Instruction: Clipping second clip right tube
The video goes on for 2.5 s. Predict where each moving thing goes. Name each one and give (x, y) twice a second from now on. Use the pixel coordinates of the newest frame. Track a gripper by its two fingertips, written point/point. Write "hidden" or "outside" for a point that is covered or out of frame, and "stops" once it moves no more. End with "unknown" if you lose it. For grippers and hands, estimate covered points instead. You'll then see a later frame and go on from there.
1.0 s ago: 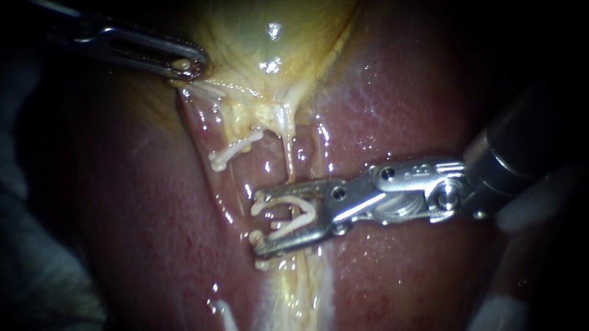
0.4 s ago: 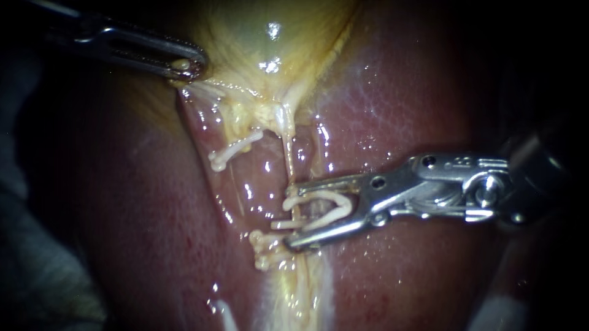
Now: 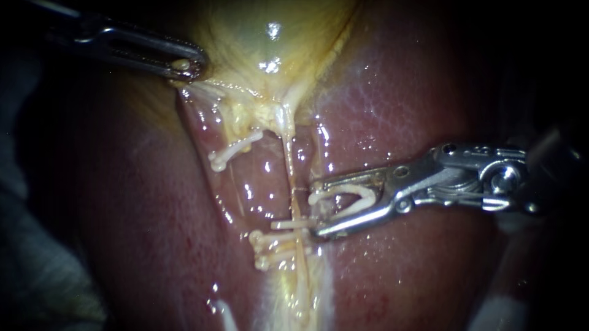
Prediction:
white surgical clip: (343, 205) (329, 201) (300, 204) (292, 208) (291, 219) (289, 224)
right gripper: (312, 186)/(313, 233) (304, 187)/(300, 225) (272, 193)/(268, 225) (258, 201)/(261, 231) (260, 218)/(264, 242) (258, 228)/(259, 238)

